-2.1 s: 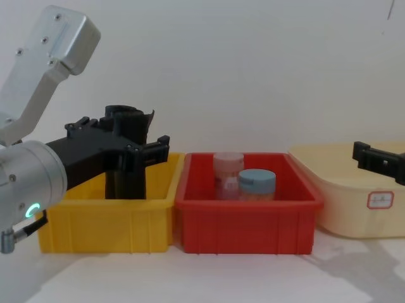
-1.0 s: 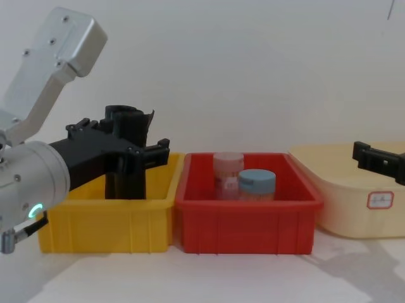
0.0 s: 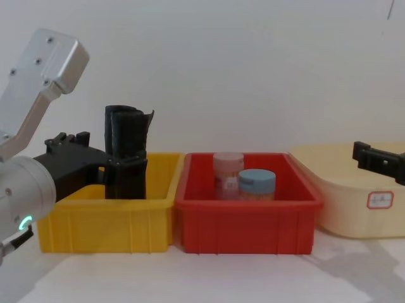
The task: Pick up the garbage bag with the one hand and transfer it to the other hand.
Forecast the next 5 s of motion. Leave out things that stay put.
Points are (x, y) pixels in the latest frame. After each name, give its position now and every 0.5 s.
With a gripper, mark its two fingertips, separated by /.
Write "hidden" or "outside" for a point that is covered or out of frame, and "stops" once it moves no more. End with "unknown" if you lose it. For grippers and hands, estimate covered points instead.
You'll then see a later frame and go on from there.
black garbage bag roll: (130, 170) (130, 170) (130, 170) (131, 167) (133, 162) (153, 127) (202, 71) (253, 61) (298, 82) (334, 93) (356, 92)
robot's left gripper: (92, 137)/(145, 156) (96, 136)/(147, 152) (102, 135)/(151, 149) (119, 136)/(153, 145) (128, 136)/(151, 141) (149, 103)/(171, 111) (204, 28)/(226, 40) (264, 15)/(286, 26) (304, 52)/(326, 60) (344, 58)/(367, 66) (361, 56)/(385, 63)

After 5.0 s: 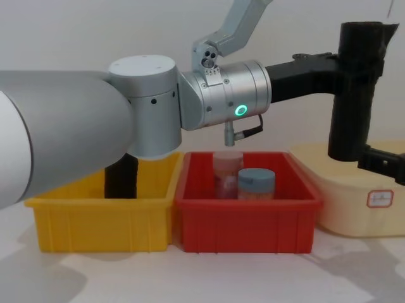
black garbage bag roll: (356, 92) (360, 90) (361, 90) (361, 90) (363, 89) (370, 82) (378, 77) (399, 86) hidden hidden (403, 136)
robot's left gripper: (361, 56)/(385, 63) (366, 54)/(389, 62) (367, 54)/(391, 62) (368, 54)/(391, 61) (368, 54)/(391, 61) (365, 53)/(395, 62) (356, 51)/(404, 66) (356, 51)/(404, 66) (356, 51)/(404, 66) (338, 48)/(387, 64) (283, 45)/(331, 62)
robot's right gripper: (354, 144)/outside (342, 134)/(400, 124) (333, 128)/(390, 118) (325, 128)/(379, 120) (327, 121)/(371, 116) (341, 111)/(368, 108) (346, 106)/(373, 104) (380, 112)/outside outside outside (388, 89)/outside

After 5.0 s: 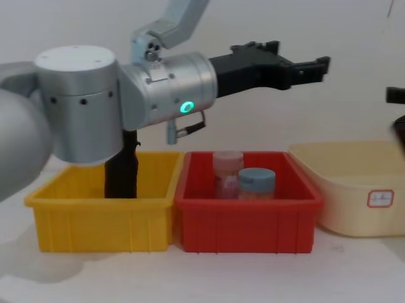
robot's left gripper: (283, 45)/(331, 62) (209, 42)/(259, 62) (122, 36)/(177, 59) (20, 28)/(87, 55) outside/(45, 50) outside/(32, 49) outside/(28, 49) stops
robot's right gripper: (388, 89)/outside (329, 86)/(380, 72) (264, 121)/(312, 99) (229, 169)/(274, 142) (240, 177)/(284, 157) (261, 169)/(306, 154) (253, 180)/(297, 163) (240, 181)/(286, 163) (240, 175)/(286, 159) (238, 178)/(283, 163) (233, 183)/(278, 168)

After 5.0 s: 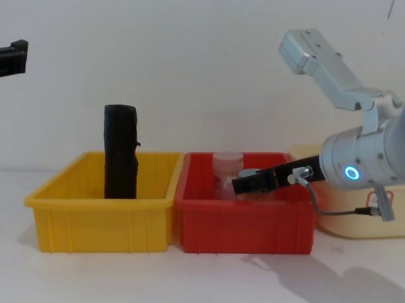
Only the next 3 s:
toothpick jar with blue lid: (256, 200) (256, 200) (257, 188) (277, 148) (308, 123) (320, 151) (332, 178)
robot's right gripper: (233, 183)/(278, 168) (234, 187)/(274, 172) (235, 181)/(265, 171) (254, 123)/(286, 117) (311, 88)/(345, 84) (343, 122)/(386, 113) (346, 123)/(397, 114)

